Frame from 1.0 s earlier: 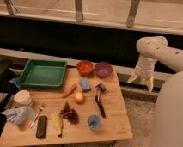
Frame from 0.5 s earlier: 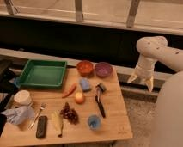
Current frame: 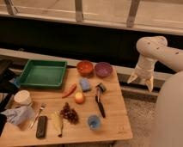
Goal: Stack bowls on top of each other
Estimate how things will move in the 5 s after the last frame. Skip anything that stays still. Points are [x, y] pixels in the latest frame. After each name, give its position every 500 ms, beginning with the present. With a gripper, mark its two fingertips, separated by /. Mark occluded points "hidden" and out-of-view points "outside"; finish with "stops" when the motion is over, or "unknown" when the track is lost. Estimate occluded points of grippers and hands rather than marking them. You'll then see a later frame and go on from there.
robot's right gripper: [131, 83]/[152, 91] [131, 83]/[152, 91] [131, 83]/[152, 91] [126, 76]/[146, 83] [109, 68]/[127, 74] [92, 59]/[110, 64] [92, 60]/[110, 65] [88, 53]/[104, 61] [84, 55]/[99, 64] stops

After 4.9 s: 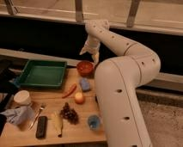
red bowl: [85, 68] [85, 68] [85, 68] [85, 68] [84, 67] [81, 66] [79, 64] [80, 60] [86, 56] [94, 57] [99, 61]
robot's right gripper: [84, 55]/[98, 64] [83, 62]/[96, 71] [83, 67]/[95, 76] [85, 69]/[95, 79] [85, 73]/[92, 80] [87, 75]/[88, 77] [87, 71]/[87, 71] [87, 66]/[87, 67] [93, 63]/[93, 64] [101, 64]/[101, 65] [103, 67]/[105, 70]

